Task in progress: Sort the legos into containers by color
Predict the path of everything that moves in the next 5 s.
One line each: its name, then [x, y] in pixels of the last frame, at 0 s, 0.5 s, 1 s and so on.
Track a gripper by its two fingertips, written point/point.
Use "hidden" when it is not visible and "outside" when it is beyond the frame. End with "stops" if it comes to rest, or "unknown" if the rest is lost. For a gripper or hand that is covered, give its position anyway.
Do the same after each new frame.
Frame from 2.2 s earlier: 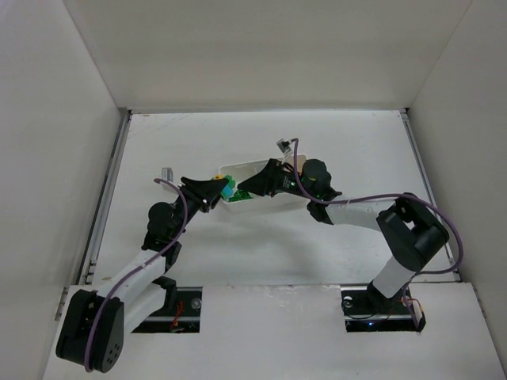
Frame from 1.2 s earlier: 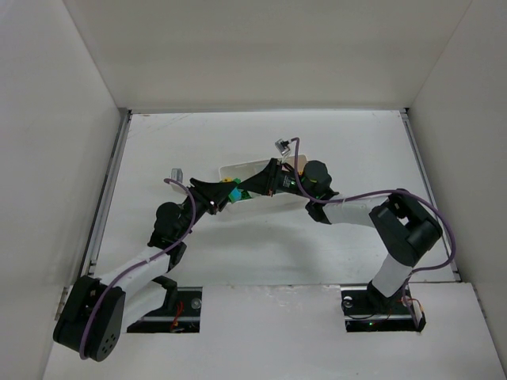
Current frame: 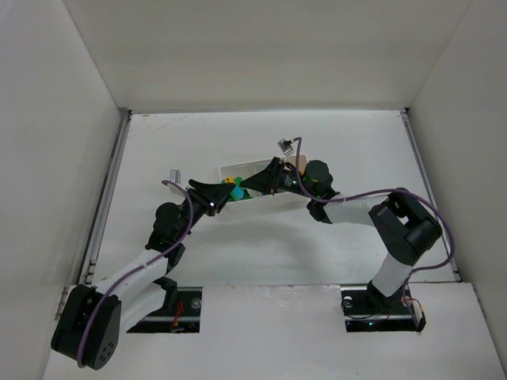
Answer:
green lego brick: [239, 182] [240, 184] [252, 175] [242, 187] [240, 193] hidden hidden hidden [240, 193] stops
blue lego brick: [237, 192] [237, 195] [227, 195] [225, 194] [226, 193] [229, 192] [234, 192] [238, 192] [248, 188] [269, 170] [268, 178]
yellow lego brick: [230, 181] [231, 184] [220, 184] [218, 184] [218, 182] [222, 181] [228, 181] [229, 182] [227, 187] [228, 188] [239, 193]
long green lego plate: [227, 191] [227, 192] [217, 192] [216, 192] [216, 191] [221, 190] [226, 190] [227, 192] [227, 196] [229, 198] [237, 200]
robot's left gripper: [233, 188]/[234, 184] [232, 190]/[233, 186] [221, 190]/[222, 186] [218, 189]/[221, 185] [219, 190]/[222, 186] [226, 188]/[227, 184] [230, 188]/[231, 184] [231, 188]/[232, 184] [229, 192]/[230, 189] [229, 195]/[231, 191] [242, 200]/[245, 197]
robot's right gripper: [241, 183]/[242, 183] [243, 184]/[244, 185] [252, 175]/[254, 177] [234, 182]/[242, 180] [242, 183]/[257, 180] [234, 190]/[241, 188] [233, 192]/[235, 191] [235, 190]/[236, 190] [247, 185]/[249, 186] [267, 168]/[270, 169] [269, 173]/[278, 173]

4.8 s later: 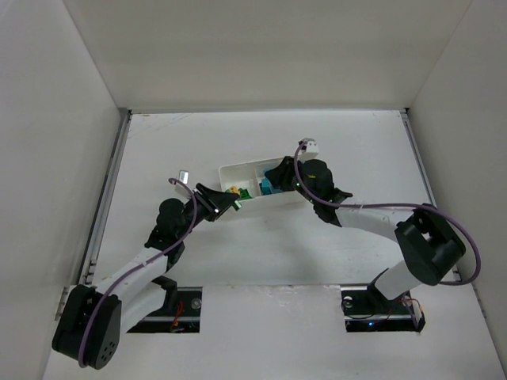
yellow lego brick: [234, 191] [247, 196] [250, 194] [253, 192] [254, 192] [255, 192] [256, 192] [256, 192] [258, 191] [258, 189] [266, 182]
long green lego plate: [233, 199] [243, 202] [246, 201] [247, 200] [248, 200] [249, 200] [250, 199] [251, 199] [253, 196] [253, 194] [249, 192]
robot's left gripper: [235, 198]/[237, 194] [247, 203]/[250, 201] [252, 202]/[253, 198] [253, 200]/[253, 197] [253, 199]/[253, 196] [256, 200]/[256, 197] stops
robot's right gripper: [267, 172]/[274, 172] [268, 174]/[282, 173] [257, 176]/[266, 174] [252, 183]/[255, 184] [254, 182]/[254, 183] [252, 187]/[252, 188] [251, 188]/[251, 189] [252, 187]/[252, 188] [257, 180]/[257, 181] [256, 180]/[256, 181] [254, 182]/[254, 183]

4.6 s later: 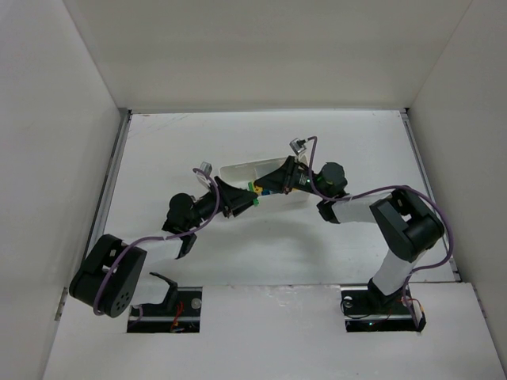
yellow lego brick: [258, 189] [268, 180] [277, 172] [286, 167] [291, 175] stops
long green lego plate: [253, 194] [248, 192] [242, 190] [238, 188] [243, 184] [243, 181] hidden [244, 191] stops
robot's left gripper: [256, 198]/[257, 194] [256, 198]/[257, 195] [246, 192]/[246, 190] [242, 191]/[245, 188] [243, 190]/[249, 187] [242, 184]/[250, 182] [232, 184]/[251, 181] [205, 186]/[232, 179] [178, 222]/[203, 207] [184, 221]/[208, 208] [188, 218]/[212, 205]
robot's right gripper: [254, 182]/[254, 182] [254, 182]/[254, 183] [269, 173]/[269, 174] [285, 158]/[292, 159] [293, 166]/[308, 168] [293, 163]/[309, 166] [290, 162]/[307, 165] [315, 163]/[317, 163] [336, 163]/[349, 171] [334, 181]/[352, 191] [330, 186]/[347, 194]

